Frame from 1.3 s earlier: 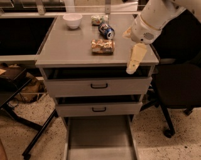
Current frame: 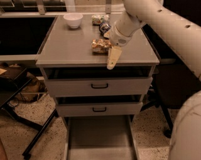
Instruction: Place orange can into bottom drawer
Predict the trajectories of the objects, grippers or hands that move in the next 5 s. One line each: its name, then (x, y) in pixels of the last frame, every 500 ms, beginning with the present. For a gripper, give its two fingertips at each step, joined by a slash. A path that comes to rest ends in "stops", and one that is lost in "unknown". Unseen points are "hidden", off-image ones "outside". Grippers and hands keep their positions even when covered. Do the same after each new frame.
robot gripper: (110, 68)/(104, 35) (109, 67)/(105, 34) (109, 66)/(106, 34) (109, 64)/(105, 31) (107, 59)/(102, 25) (106, 56)/(99, 22) (106, 58)/(98, 27) (105, 58)/(98, 31) (103, 57)/(97, 36) (101, 55)/(97, 41) (99, 51)/(95, 34)

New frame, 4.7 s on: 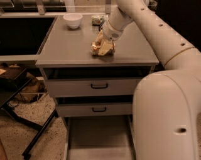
orange can: (103, 49) (102, 41) (100, 33) (98, 46) (95, 60) (91, 77) (88, 92) (86, 103) (90, 115) (99, 122) (101, 124)
robot gripper: (101, 54)/(97, 42) (98, 49)/(95, 30) (95, 43)/(92, 18) (93, 57)/(91, 33) (90, 70)/(90, 48) (85, 87)/(87, 67) (82, 102)/(85, 83) (81, 113)/(85, 94) (86, 123)/(90, 106) (95, 130)/(100, 114) (96, 132)/(102, 116)

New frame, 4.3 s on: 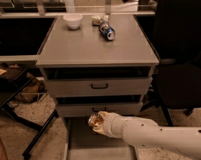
orange can: (98, 121) (100, 123) (102, 126) (103, 131) (103, 134) (103, 136) (102, 138) (102, 141) (102, 142) (100, 147) (99, 152)
robot gripper: (94, 130)/(99, 113) (96, 131)/(101, 115) (98, 134)/(104, 118) (99, 138)/(104, 124) (99, 140)/(104, 127) (99, 142)/(104, 130) (99, 144)/(104, 132) (99, 146)/(104, 135) (98, 147)/(104, 136) (97, 151)/(102, 140) (95, 156)/(100, 145)

